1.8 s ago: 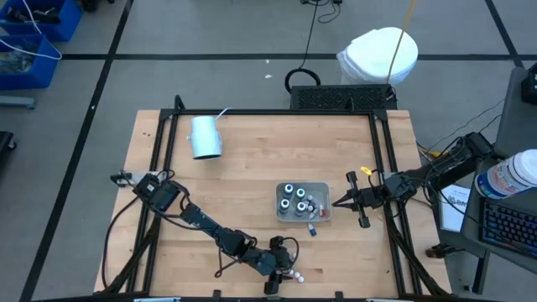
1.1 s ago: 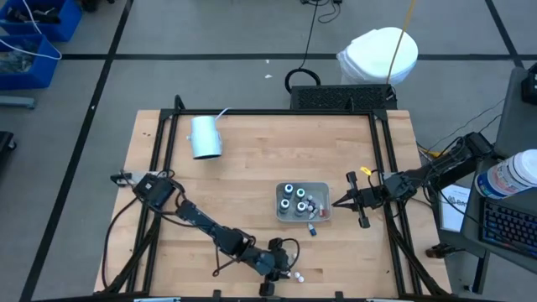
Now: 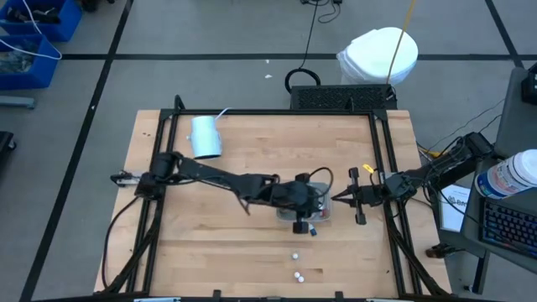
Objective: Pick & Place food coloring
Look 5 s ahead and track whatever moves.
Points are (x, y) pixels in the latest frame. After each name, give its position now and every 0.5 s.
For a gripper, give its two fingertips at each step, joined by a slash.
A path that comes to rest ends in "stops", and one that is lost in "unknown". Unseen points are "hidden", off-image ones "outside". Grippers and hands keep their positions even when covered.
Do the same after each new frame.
robot's left gripper: (321, 204)/(321, 209) (327, 206)/(326, 210) (325, 196)/(325, 200) (322, 201)/(324, 205) (317, 207)/(319, 211) (318, 210)/(320, 213) (320, 213)/(322, 216) (324, 215)/(323, 220) (322, 209)/(320, 213) (325, 198)/(323, 201) (326, 197)/(324, 200)
robot's right gripper: (331, 199)/(331, 199) (334, 191)/(334, 191) (336, 193)/(336, 193) (336, 193)/(336, 193) (336, 193)/(336, 193) (335, 194)/(335, 194) (335, 194)/(335, 194) (335, 194)/(335, 194) (337, 192)/(337, 192) stops

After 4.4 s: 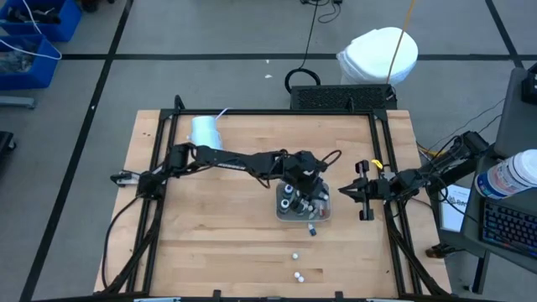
robot's left gripper: (327, 197)/(325, 201) (325, 196)/(323, 200) (324, 200)/(323, 203) (328, 193)/(324, 203) (283, 214)/(282, 216) (239, 222)/(239, 222) (238, 212)/(238, 212) stops
robot's right gripper: (338, 191)/(338, 191) (339, 190)/(339, 190) (339, 190)/(339, 190) (339, 190)/(339, 190) (340, 198)/(340, 198) (336, 212)/(336, 212) (310, 213)/(310, 213) (290, 252)/(289, 250) (290, 267)/(284, 256) (296, 263)/(291, 255) (294, 262)/(290, 254)

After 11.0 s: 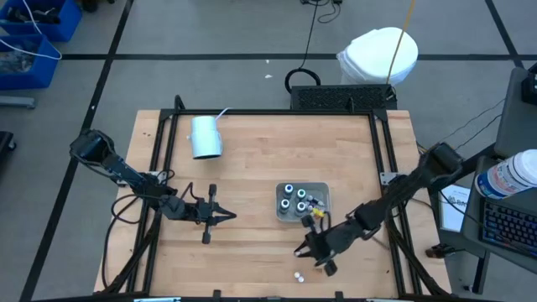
small white-capped food coloring bottle: (296, 254) (310, 242) (314, 235) (316, 226) (314, 208) (311, 201) stops
robot's right gripper: (296, 256)/(294, 253) (313, 242)/(311, 239) (312, 235)/(311, 232) (316, 234)/(316, 231) (313, 207)/(314, 204) (314, 198)/(315, 195) (316, 196)/(316, 194) (314, 198)/(315, 196) stops

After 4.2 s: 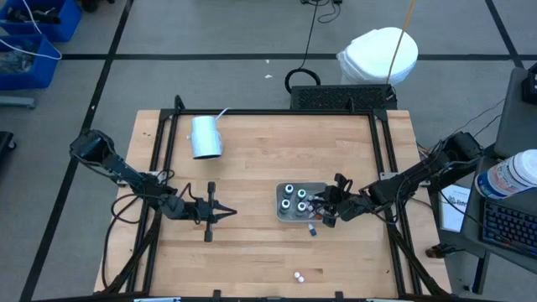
yellow food coloring bottle: (296, 275) (296, 275) (296, 275) (296, 275) (296, 275) hidden hidden hidden hidden hidden (310, 258)
robot's left gripper: (238, 212)/(238, 213) (238, 212)/(238, 213) (238, 212)/(238, 213) (242, 219)/(242, 220) (277, 276)/(277, 277) (296, 275)/(291, 286) (303, 269)/(295, 285) (302, 270)/(296, 281) (300, 274)/(298, 277) (297, 275)/(296, 278) (313, 255)/(313, 259)
robot's right gripper: (313, 199)/(314, 196) (313, 200)/(315, 195) (318, 194)/(318, 191) (330, 205)/(330, 205) stops

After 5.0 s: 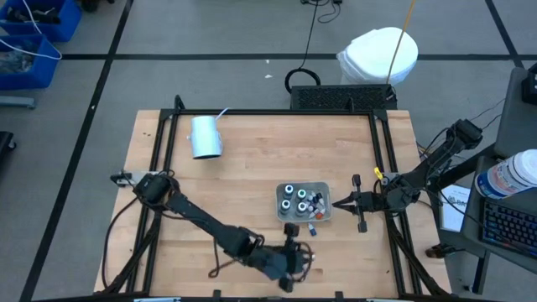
yellow food coloring bottle: (310, 258) (321, 237) hidden hidden hidden (317, 187) (318, 191) (319, 195) stops
robot's left gripper: (313, 255)/(313, 259) (328, 217)/(329, 221) (325, 197)/(325, 201) (320, 187)/(319, 190) (315, 181)/(313, 183) (317, 190)/(315, 192) (319, 192)/(317, 194) (321, 190)/(318, 194) (322, 189)/(319, 194) (263, 211)/(263, 211) (242, 199)/(242, 199)
robot's right gripper: (332, 205)/(332, 205) (332, 205)/(332, 205) (332, 205)/(332, 205) (332, 205)/(332, 205) (332, 205)/(332, 205) (332, 205)/(332, 205) (332, 205)/(332, 205) (332, 205)/(332, 205) (332, 205)/(332, 205) (333, 208)/(333, 208) (324, 235)/(324, 235)

